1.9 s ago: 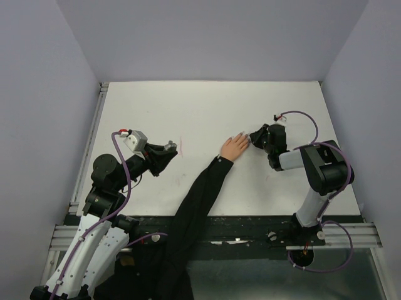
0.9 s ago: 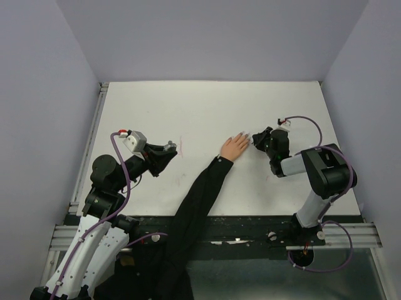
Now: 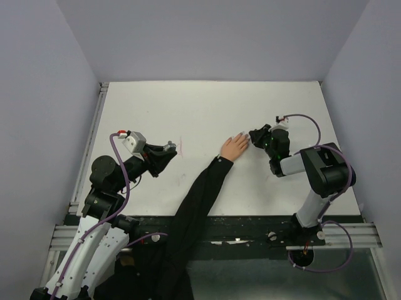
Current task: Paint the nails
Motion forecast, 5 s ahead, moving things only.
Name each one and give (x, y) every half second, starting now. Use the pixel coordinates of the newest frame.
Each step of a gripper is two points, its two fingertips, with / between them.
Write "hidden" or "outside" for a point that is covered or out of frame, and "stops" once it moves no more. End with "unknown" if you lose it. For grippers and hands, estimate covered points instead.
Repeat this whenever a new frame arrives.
black brush cap: (251, 135) (252, 136) (252, 136) (251, 137) (251, 137) (252, 136) (252, 136) (253, 136) (253, 134) (254, 129) (255, 124)
robot's right gripper: (252, 131)/(254, 132) (252, 133)/(254, 134) (252, 134)/(254, 134) (252, 135)/(254, 135) (252, 134)/(254, 135) (252, 134)/(254, 134) (253, 134)/(255, 134) (253, 133)/(255, 133) (253, 132)/(255, 133) (257, 124)/(259, 125) (257, 119)/(259, 119)

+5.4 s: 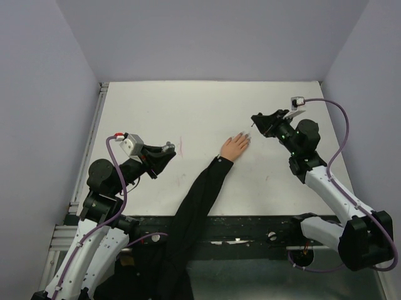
nail polish bottle: (168, 148) (169, 148) (173, 150) (177, 154) (179, 156) stops
black brush cap: (256, 119) (242, 123) (215, 129) (192, 134) (184, 136) (183, 138) (182, 139) (182, 140) (182, 142) stops
robot's left gripper: (172, 148)/(175, 151) (172, 148)/(175, 151) (176, 150)/(179, 153) (182, 155)/(184, 159) stops
robot's right gripper: (254, 116)/(256, 116) (243, 118)/(245, 117) (208, 131)/(209, 130) (184, 130)/(185, 129) (179, 132)/(180, 130) (177, 136)/(178, 135) (177, 137)/(178, 136) (177, 139)/(178, 138) (177, 141)/(178, 139) stops

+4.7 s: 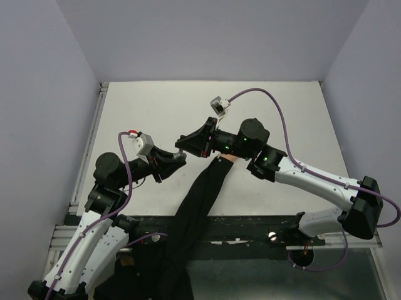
nail polish bottle: (180, 156) (180, 156) (180, 157) (180, 158) (179, 160) (179, 162) (179, 162) (171, 158) (158, 153) (154, 149) (153, 144)
black brush cap: (181, 144) (181, 144) (181, 146) (182, 148) (182, 151) (181, 153) (181, 153) (174, 149) (160, 144) (155, 139) (152, 134)
robot's left gripper: (184, 157)/(186, 160) (184, 157)/(186, 160) (184, 157)/(185, 160) (184, 157)/(186, 161) (184, 159)/(185, 163) (184, 160)/(186, 164) (184, 161)/(185, 164) (176, 154)/(179, 157) (162, 152)/(165, 153) (158, 150)/(161, 151) (156, 144)/(160, 145)
robot's right gripper: (176, 143)/(177, 142) (176, 143)/(177, 142) (176, 145)/(177, 143) (178, 148)/(178, 146) (177, 151)/(178, 149) (176, 153)/(177, 151) (176, 154)/(177, 152) (170, 146)/(172, 145) (156, 143)/(159, 143) (152, 143)/(157, 142) (159, 145)/(173, 143)

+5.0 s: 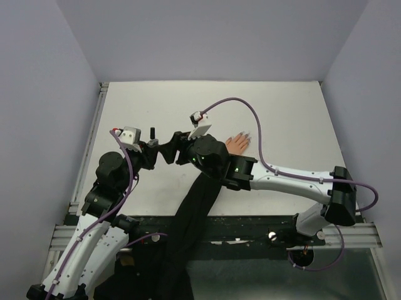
nail polish bottle: (153, 144) (169, 150) (184, 163) (185, 164) (185, 164) (184, 164) (175, 156) (167, 151) (160, 150) (159, 148) (168, 147)
black brush cap: (152, 134) (170, 139) (187, 154) (187, 156) (187, 156) (186, 156) (178, 147) (169, 142) (163, 141) (162, 138) (171, 138)
robot's left gripper: (156, 144)/(160, 145) (176, 149)/(178, 152) (189, 164)/(190, 168) (190, 165)/(190, 169) (190, 165)/(190, 169) (188, 164)/(189, 168) (179, 155)/(182, 157) (168, 151)/(171, 152) (160, 150)/(164, 152) (159, 149)/(163, 150) (170, 147)/(173, 149)
robot's right gripper: (160, 145)/(173, 143) (188, 134)/(197, 125) (189, 155)/(191, 143) (187, 155)/(188, 146) (186, 154)/(186, 150) (185, 150)/(185, 150) (178, 141)/(178, 141) (168, 136)/(168, 136) (162, 136)/(162, 136) (159, 134)/(162, 134) (185, 120)/(198, 123)

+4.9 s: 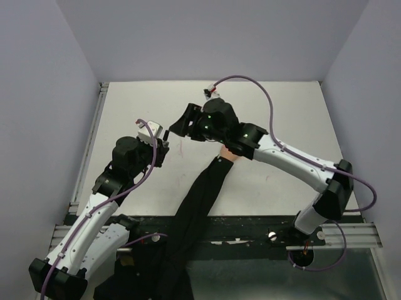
nail polish bottle: (164, 145) (184, 156) (190, 164) (190, 164) (190, 165) (189, 166) (182, 158) (169, 151) hidden hidden (177, 148)
black brush cap: (166, 136) (189, 146) (195, 154) (195, 155) (194, 156) (193, 157) (185, 149) (172, 142) (172, 139) (172, 138) (180, 139)
robot's left gripper: (166, 146)/(169, 147) (188, 158)/(190, 160) (194, 166)/(195, 169) (194, 169)/(194, 171) (194, 169)/(194, 172) (193, 170)/(193, 172) (187, 158)/(189, 161) (170, 152)/(174, 154) (159, 154)/(163, 155) (165, 149)/(169, 151) (176, 148)/(179, 150)
robot's right gripper: (172, 126)/(185, 129) (210, 118)/(224, 113) (198, 148)/(206, 138) (195, 156)/(199, 147) (194, 157)/(196, 152) (193, 155)/(193, 155) (186, 145)/(186, 145) (171, 141)/(171, 141) (162, 144)/(162, 144) (159, 141)/(166, 146) (185, 119)/(197, 125)

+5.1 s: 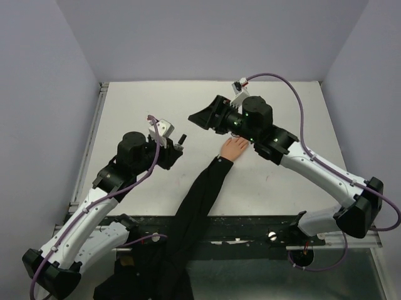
nail polish bottle: (177, 148) (186, 153) (189, 158) (189, 157) (185, 149) (178, 145) hidden hidden (179, 148) (184, 153) (189, 154)
black brush cap: (182, 139) (192, 144) (195, 150) (194, 149) (189, 141) (181, 137) (179, 136) (182, 134) (183, 139) (189, 145) (194, 146)
robot's left gripper: (180, 150)/(183, 152) (192, 157)/(193, 160) (193, 160)/(194, 163) (193, 159)/(194, 162) (191, 151)/(192, 154) (180, 146)/(183, 149) (173, 145)/(177, 147) (176, 142)/(179, 145) (179, 148)/(182, 151) (191, 157)/(192, 160) (193, 157)/(193, 159)
robot's right gripper: (190, 117)/(201, 120) (193, 139)/(198, 131) (194, 149)/(195, 143) (194, 147)/(194, 147) (190, 139)/(190, 139) (180, 135)/(180, 135) (176, 135)/(176, 135) (170, 134)/(176, 136) (187, 112)/(197, 113) (195, 136)/(198, 127) (197, 145)/(196, 139)

